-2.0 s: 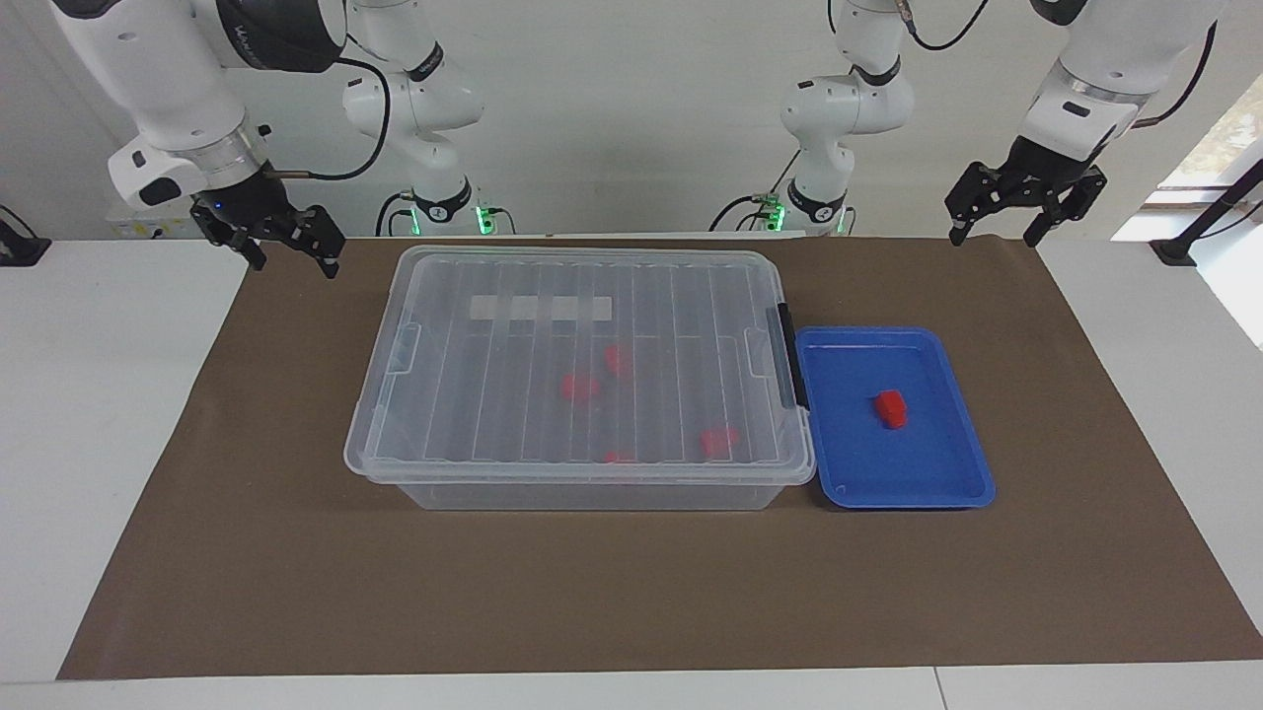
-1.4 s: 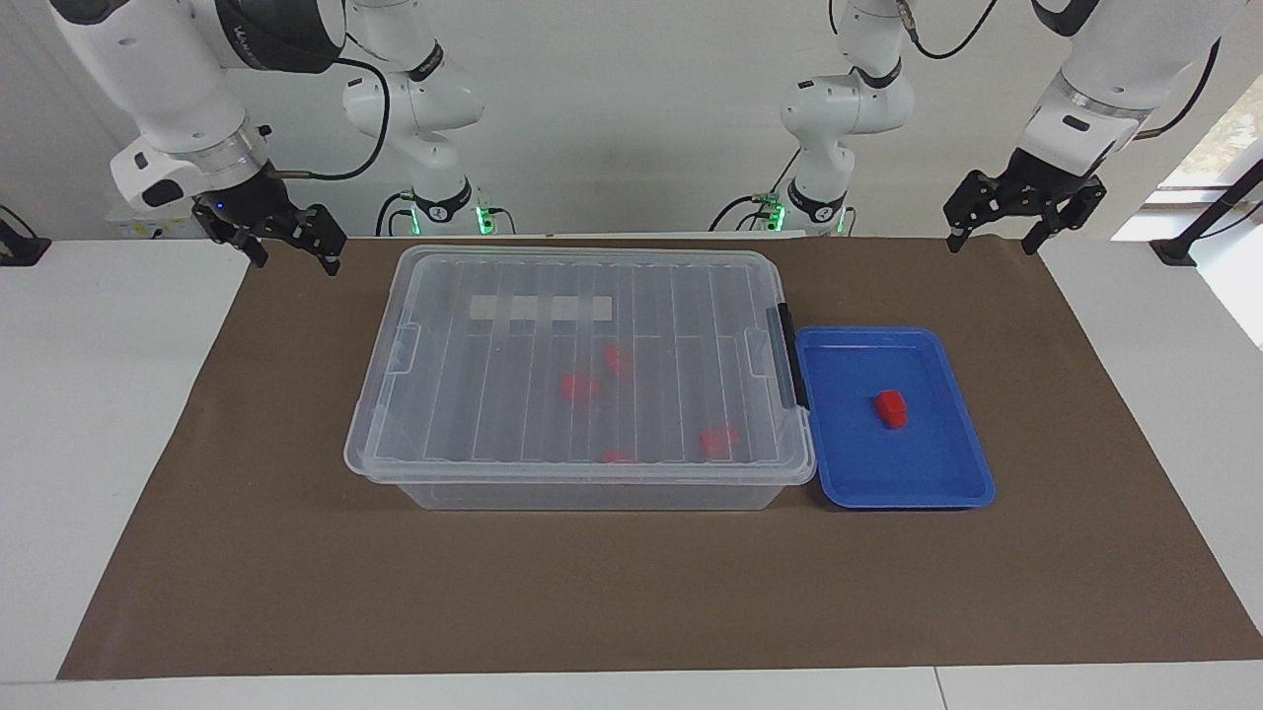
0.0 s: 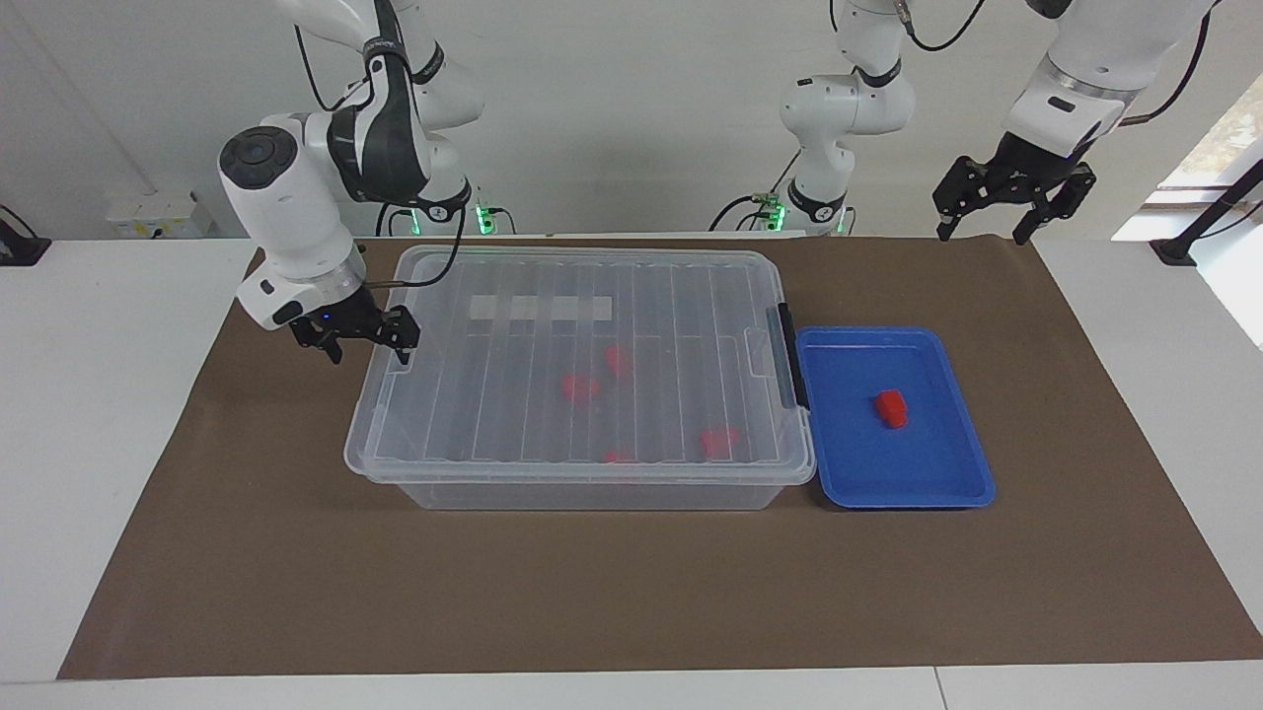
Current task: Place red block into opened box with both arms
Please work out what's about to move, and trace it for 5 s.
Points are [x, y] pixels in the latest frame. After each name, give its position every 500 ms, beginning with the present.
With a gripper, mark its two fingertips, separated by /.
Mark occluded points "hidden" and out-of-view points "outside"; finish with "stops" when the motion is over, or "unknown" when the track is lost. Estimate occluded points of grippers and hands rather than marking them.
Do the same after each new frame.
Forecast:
clear plastic lid: [582, 361] [581, 361] [553, 361] [538, 359] [504, 358] [481, 357] [461, 357] [453, 357] [447, 357] stops
red block: [890, 408] [890, 408] [890, 408] [890, 408] [890, 408] [890, 408] [890, 408] [896, 406] [902, 384] [873, 334] [756, 340]
robot's left gripper: [950, 234]/[1021, 236] [958, 243]/[1028, 244] [956, 292]/[1022, 292] [932, 344]/[994, 343] [902, 392]/[957, 389] [881, 404]/[930, 396] [870, 407]/[914, 400] [889, 407]/[906, 403] [914, 350]/[934, 348] [842, 328]/[864, 327] [726, 334]/[748, 334]
robot's right gripper: [341, 359]/[403, 360] [323, 356]/[385, 357] [294, 356]/[356, 356] [269, 355]/[332, 353] [243, 352]/[305, 350] [223, 349]/[286, 346] [209, 347]/[272, 343] [199, 345]/[262, 341] [194, 344]/[258, 339] stops

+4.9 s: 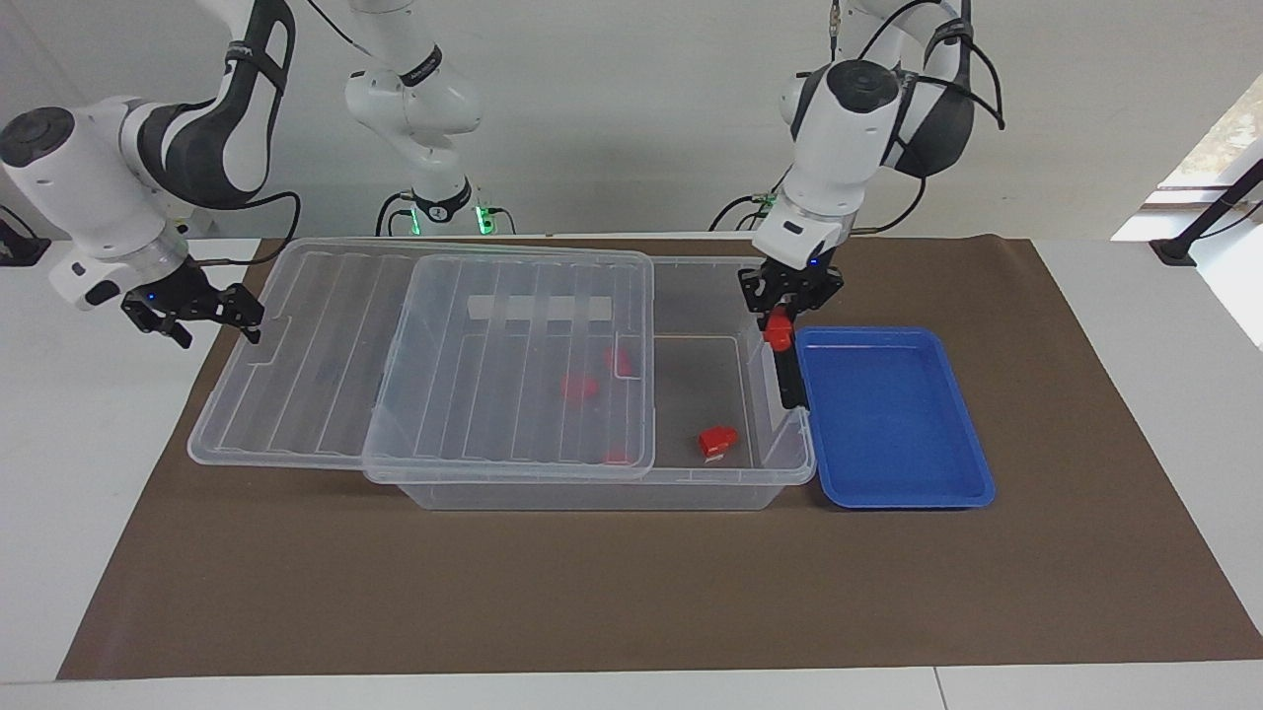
red block: [778, 329] [717, 360] [700, 365] stops
robot's left gripper: [752, 329]/[774, 328] [705, 363]/[725, 362] [688, 368]/[707, 367] [674, 370]/[713, 367] [687, 339]/[740, 335] [754, 290]/[812, 285] [867, 294]/[932, 290] [907, 287]/[973, 284] [914, 280]/[980, 276] [925, 277]/[992, 274] [925, 275]/[992, 273]
robot's right gripper: [188, 343]/[252, 338] [204, 331]/[273, 325] [241, 308]/[313, 303] [243, 299]/[313, 297] [260, 294]/[331, 294] [260, 288]/[330, 291] [260, 288]/[330, 291] [262, 295]/[332, 298] [242, 303]/[296, 305] [186, 312]/[187, 313] [177, 339]/[177, 339]

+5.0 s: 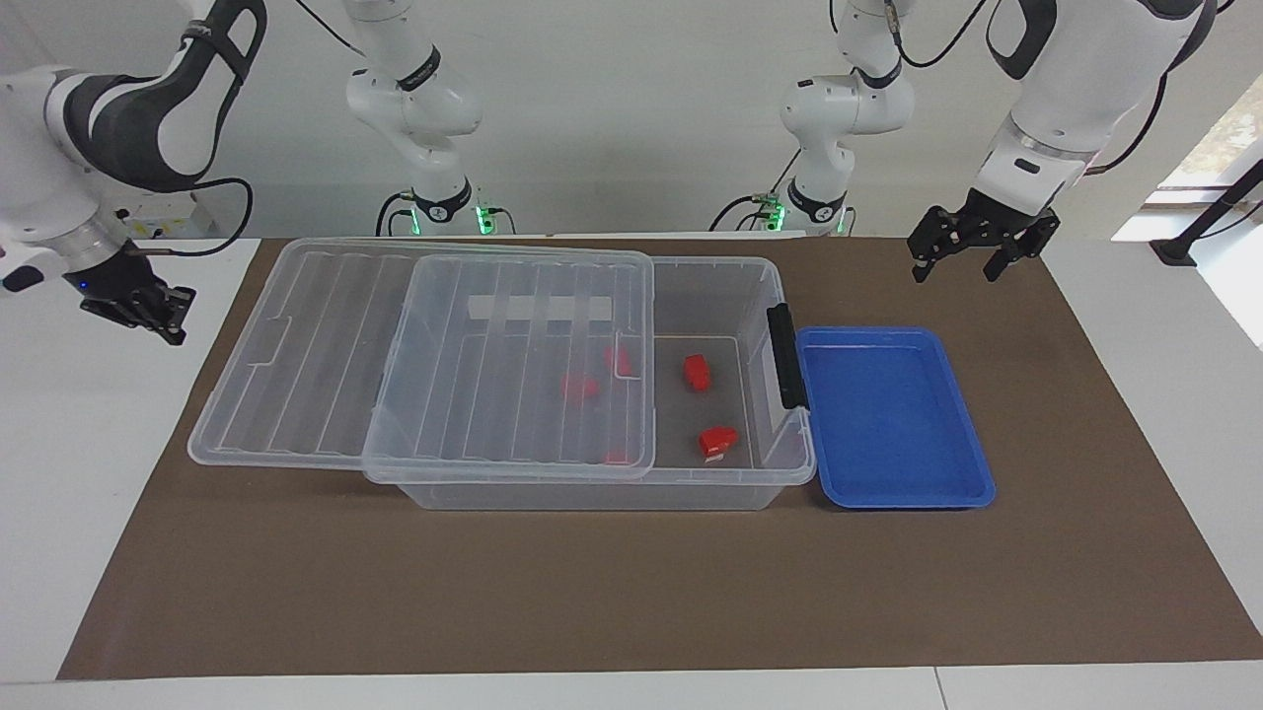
clear plastic lid: [440, 357] [440, 357] [446, 357] [471, 359] [506, 361] [542, 361] [553, 361] [562, 361] [570, 361] stops
robot's right gripper: [177, 339]/[177, 339] [198, 353]/[199, 352] [219, 359]/[220, 359] [251, 365]/[251, 365] [287, 370]/[287, 370] [324, 372]/[325, 372] [335, 372]/[336, 372] [348, 371]/[349, 371] stops

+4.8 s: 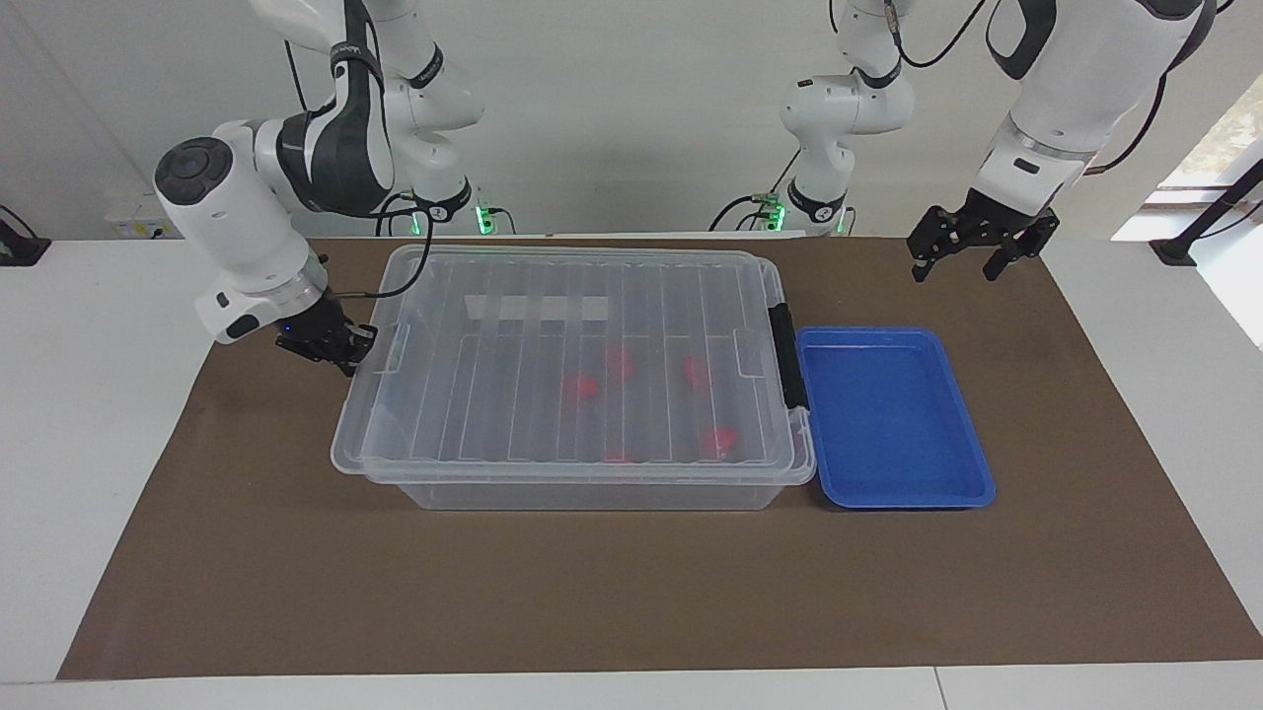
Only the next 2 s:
robot's right gripper: [353, 371]/[354, 371] [359, 366]/[360, 366] [314, 330]/[339, 331] [277, 286]/[346, 288] [266, 269]/[336, 272]

